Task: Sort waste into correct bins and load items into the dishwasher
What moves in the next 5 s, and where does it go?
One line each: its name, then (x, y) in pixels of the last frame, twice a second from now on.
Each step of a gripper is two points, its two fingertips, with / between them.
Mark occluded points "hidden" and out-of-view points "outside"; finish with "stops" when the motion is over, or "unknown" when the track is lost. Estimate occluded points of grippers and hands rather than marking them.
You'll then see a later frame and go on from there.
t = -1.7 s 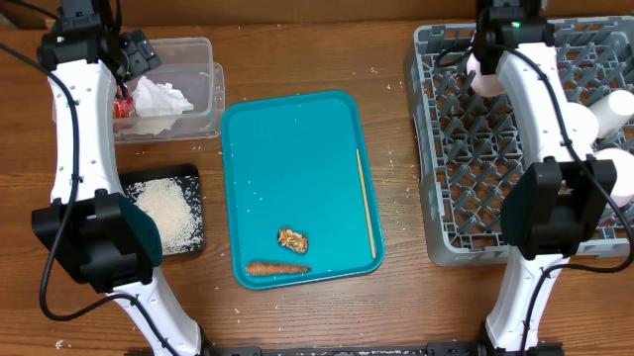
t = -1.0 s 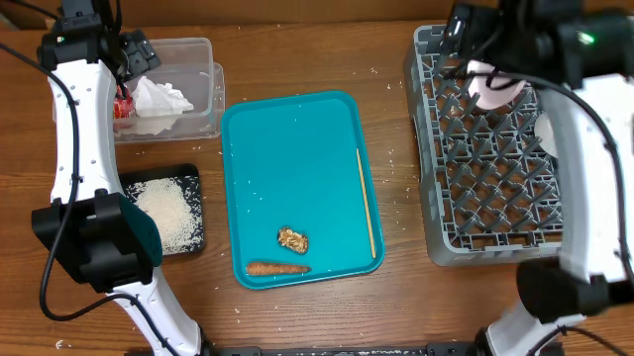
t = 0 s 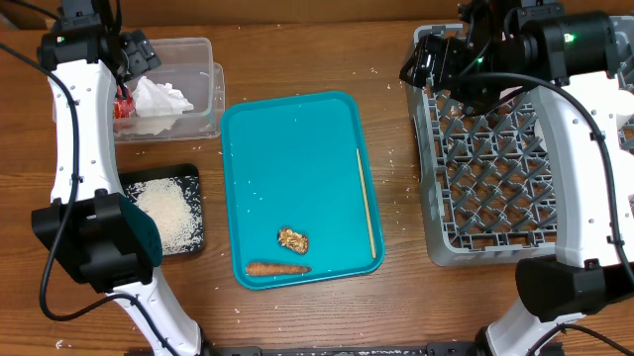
robot's left gripper: (97, 84)/(143, 59) (97, 84)/(143, 59) (97, 84)/(143, 59) (97, 84)/(143, 59) (153, 109)/(192, 82) (235, 134)/(274, 117) (263, 165)/(318, 170) (262, 219)/(315, 227) (269, 211)/(318, 217) (263, 234)/(312, 241) (267, 232)/(313, 239)

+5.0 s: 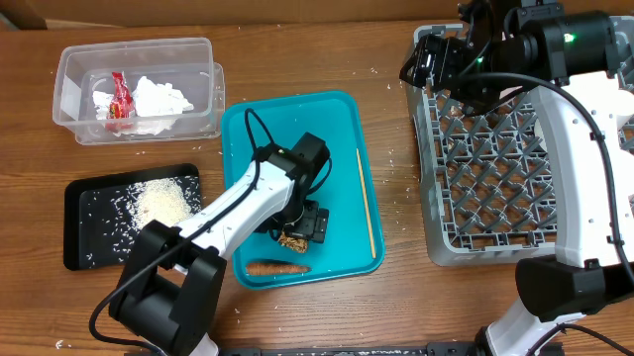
brown food scrap: (292, 240) hidden hidden hidden hidden hidden hidden hidden (138, 209) (138, 209) hidden
robot's left gripper: (267, 232)/(313, 239) (267, 238)/(311, 247) (276, 236)/(318, 249) (275, 238)/(314, 250) (275, 240)/(309, 250) (276, 242)/(306, 250) (263, 212)/(294, 215) (178, 199)/(208, 187) (121, 216)/(156, 187) (153, 214)/(188, 186) (244, 224)/(287, 218)

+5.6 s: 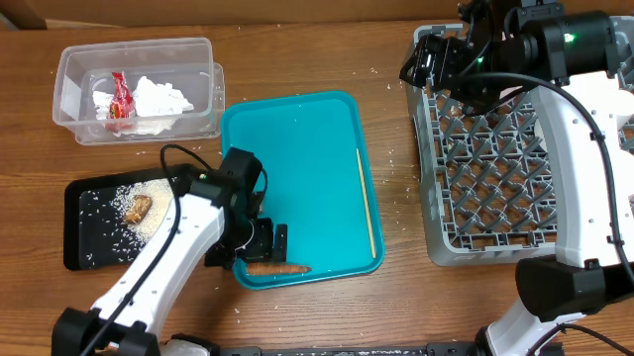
orange carrot: (276, 268) (276, 268) (276, 268) (276, 268) (276, 268) (278, 269) (281, 265) (290, 252) (297, 242) stops
robot's left gripper: (235, 263)/(283, 259) (236, 256)/(283, 253) (243, 268)/(290, 257) (250, 275)/(297, 260) (252, 276)/(297, 262) (251, 281)/(296, 267) (256, 268)/(297, 255) (270, 208)/(308, 202) (258, 219)/(301, 213) (271, 250)/(309, 242) (272, 248)/(300, 240)

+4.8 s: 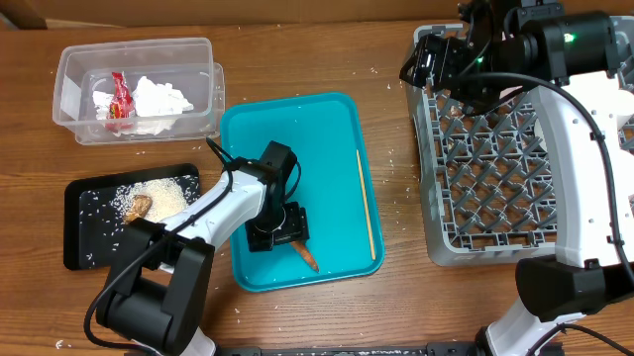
orange carrot: (297, 242) (291, 244) (288, 246) (288, 244) (285, 235) (283, 225) (286, 225) (281, 227) (263, 207) (221, 204) (179, 202)
robot's left gripper: (273, 249)/(304, 241) (267, 241)/(293, 235) (268, 241)/(290, 236) (275, 244)/(293, 239) (278, 217)/(290, 215) (261, 216)/(295, 212) (273, 232)/(298, 228) (276, 230)/(285, 229) (257, 211)/(267, 210) (167, 192)/(175, 187) (160, 195)/(171, 186)

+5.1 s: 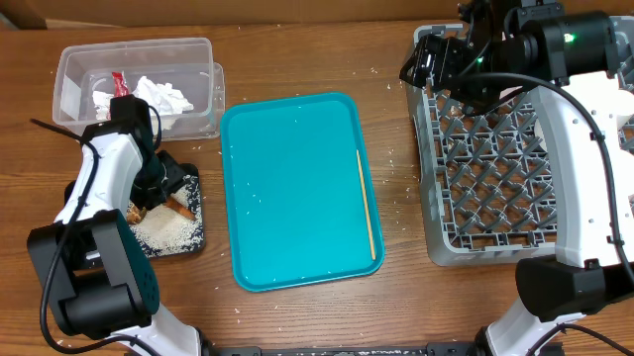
wooden chopstick: (366, 205) (366, 205) (366, 205) (366, 205) (366, 205) (366, 205) (366, 205) (366, 205) (354, 208) (358, 173) (439, 77)
robot's left gripper: (161, 202)/(173, 191) (158, 195)/(175, 182) (112, 191)/(154, 151) stops
robot's right gripper: (403, 78)/(450, 94) (403, 78)/(450, 94) (403, 78)/(450, 94) (403, 78)/(450, 94) (391, 81)/(437, 95) (341, 171)/(389, 166) (332, 195)/(377, 186) (328, 212)/(370, 201) (341, 208)/(355, 205) (355, 184)/(355, 184) (470, 68)/(470, 68)

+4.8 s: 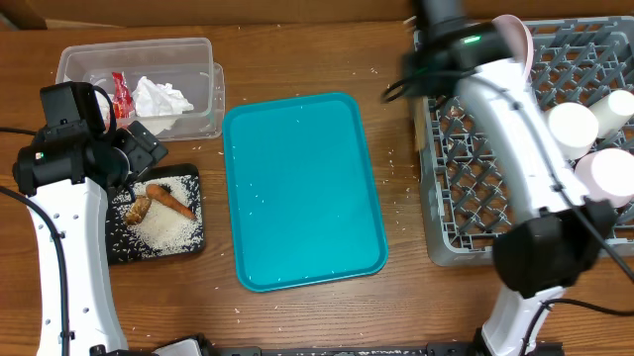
wooden chopstick: (418, 84) (470, 66) hidden hidden hidden hidden hidden hidden hidden hidden hidden
robot's right gripper: (422, 83)/(422, 83) (468, 66)/(468, 66) (444, 77)/(469, 76) (452, 106)/(479, 112) (425, 177)/(453, 183) (388, 210)/(444, 215) (387, 198)/(442, 202) (377, 159)/(430, 145) (410, 168)/(460, 153) (422, 200)/(467, 182) (429, 210)/(474, 193)

